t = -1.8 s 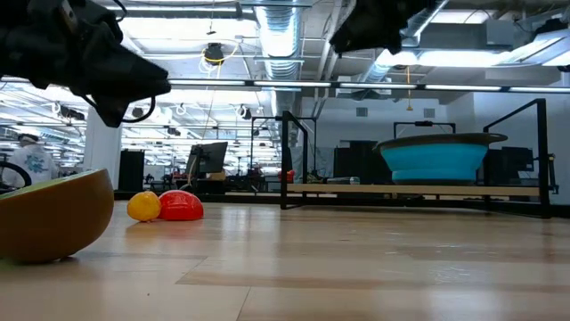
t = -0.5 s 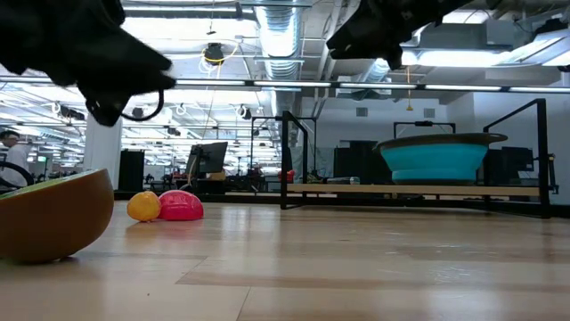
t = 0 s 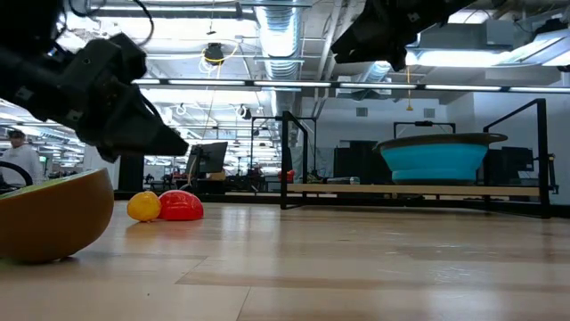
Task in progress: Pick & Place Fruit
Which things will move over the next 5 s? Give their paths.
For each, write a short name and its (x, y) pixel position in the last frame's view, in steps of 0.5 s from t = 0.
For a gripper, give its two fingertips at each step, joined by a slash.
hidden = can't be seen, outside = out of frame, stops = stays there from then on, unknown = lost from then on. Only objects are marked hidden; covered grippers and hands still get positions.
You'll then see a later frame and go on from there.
red toy fruit half: (179, 206) (179, 206) (179, 206) (203, 207) (205, 208) (204, 209) (204, 209) (234, 210) (277, 212) (284, 212) (284, 212)
robot's left gripper: (185, 151)/(185, 149) (166, 173)/(166, 173) (141, 194)/(141, 194) (195, 196)/(195, 196) (213, 165)/(213, 165) (182, 175)/(182, 175) (187, 175)/(187, 175) (182, 211)/(182, 211) (244, 204)/(244, 204) (234, 125)/(234, 125) (200, 100)/(200, 100)
robot's right gripper: (332, 51)/(335, 59) (334, 61)/(337, 69) (334, 61)/(337, 68) (334, 61)/(337, 68) (340, 65)/(343, 71) (344, 72)/(346, 77) (345, 72)/(346, 78) (345, 72)/(346, 78) (349, 75)/(350, 81) (353, 77)/(353, 83) (316, 40)/(315, 59)

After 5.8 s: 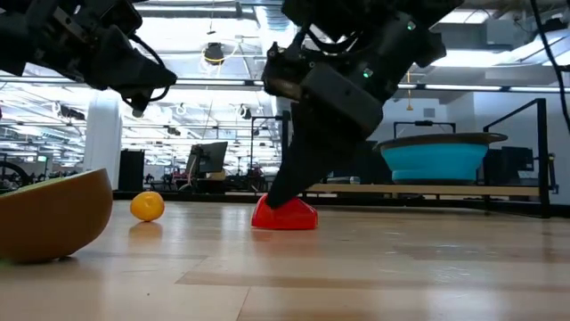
red toy fruit half: (284, 212) (284, 212) (288, 211) (308, 200) (362, 145) (416, 123) (426, 117) hidden hidden hidden hidden
robot's left gripper: (173, 82)/(173, 82) (174, 84)/(174, 84) (174, 84)/(174, 84) (174, 84)/(174, 84) (173, 85)/(173, 85) (173, 86)/(173, 86) (173, 86)/(173, 86) (173, 86)/(173, 86) (170, 85)/(170, 84) (144, 90)/(144, 90) (145, 88)/(145, 88)
robot's right gripper: (270, 202)/(277, 201) (273, 228)/(280, 221) (280, 230)/(283, 226) (296, 221)/(296, 220) (354, 147)/(349, 156) (409, 126)/(406, 130) (418, 128)/(423, 125) (423, 145)/(430, 139) (391, 107)/(394, 109) (333, 57)/(333, 57) (321, 42)/(321, 43)

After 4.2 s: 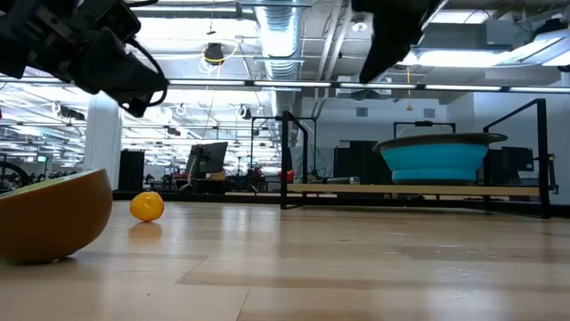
small yellow-orange fruit: (147, 206) (147, 206) (147, 206) (147, 206) (147, 206) (147, 206) (165, 165) (184, 124) (205, 80) (221, 50) (222, 50)
robot's left gripper: (164, 85)/(164, 85) (144, 90)/(143, 90) (149, 75)/(148, 75) (140, 66)/(98, 42) (150, 175)/(105, 178) (163, 211)/(122, 219) (160, 218)/(137, 221) (169, 192)/(155, 191) (220, 77)/(213, 64) (230, 59)/(224, 43) (230, 58)/(224, 42)
robot's right gripper: (361, 82)/(362, 85) (322, 52)/(322, 53) (321, 41)/(321, 41) (321, 42)/(321, 42) (322, 47)/(322, 47) (323, 50)/(324, 50) (324, 52)/(324, 52) (326, 49)/(326, 49) (332, 23)/(332, 24) outside (204, 55)/(210, 42)

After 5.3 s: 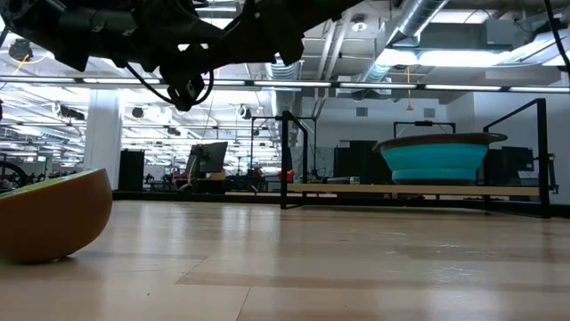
small yellow-orange fruit: (222, 50) (222, 50) (227, 50) (279, 55) hidden hidden hidden hidden hidden hidden hidden
robot's left gripper: (229, 58)/(224, 41) (229, 57)/(224, 40) (235, 71)/(228, 42) (236, 43)/(227, 11) (232, 39)/(225, 16) (230, 47)/(224, 25) (222, 60)/(212, 39) (170, 151)/(156, 145) (153, 169)/(151, 165) (136, 180)/(136, 179) (150, 193)/(138, 195)
robot's right gripper: (204, 61)/(211, 49) (210, 61)/(212, 55) (209, 60)/(211, 55) (250, 62)/(251, 60) (360, 102)/(363, 101) (400, 129)/(404, 126) (412, 134)/(419, 125) (414, 112)/(413, 113) (355, 76)/(353, 77) (330, 50)/(330, 50) (341, 58)/(341, 58)

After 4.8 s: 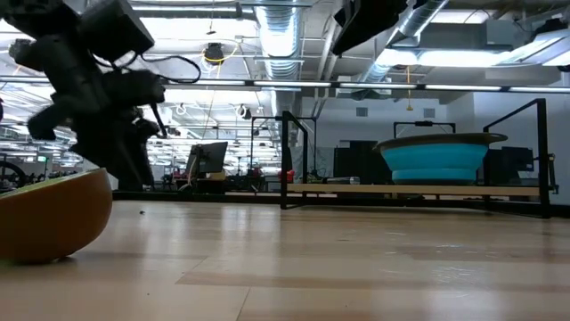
tiny dark fruit stem: (142, 212) (142, 212) (142, 212) (142, 212) (146, 209) (149, 207) (185, 179) (250, 123) (310, 89) (372, 89) (397, 107)
robot's left gripper: (149, 183)/(139, 185) (150, 193)/(140, 193) (151, 184)/(137, 185) (138, 211)/(121, 212) (147, 214)/(135, 215) (141, 215)/(141, 216) (183, 177)/(183, 177) (261, 115)/(261, 115) (310, 82)/(310, 82) (375, 75)/(375, 75) (404, 97)/(404, 97)
robot's right gripper: (333, 52)/(333, 52) (346, 63)/(346, 63) (361, 88)/(361, 88) (363, 95)/(363, 95) (363, 94)/(362, 94) (363, 94)/(362, 94) (364, 94)/(363, 94) (389, 62)/(389, 62) outside outside outside

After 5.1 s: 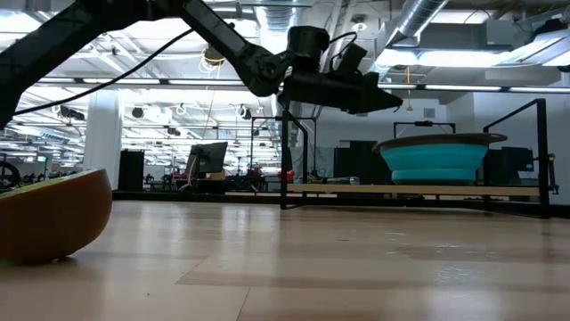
robot's left gripper: (400, 98)/(401, 98) (397, 95)/(398, 95) (396, 78)/(402, 77) (325, 36)/(325, 36) (207, 1)/(207, 1) (173, 19)/(173, 19) (172, 23)/(172, 22) stops
robot's right gripper: outside outside outside outside outside outside (93, 6)/(133, 75) outside/(15, 166) outside/(55, 226) outside/(46, 226) outside/(45, 230)

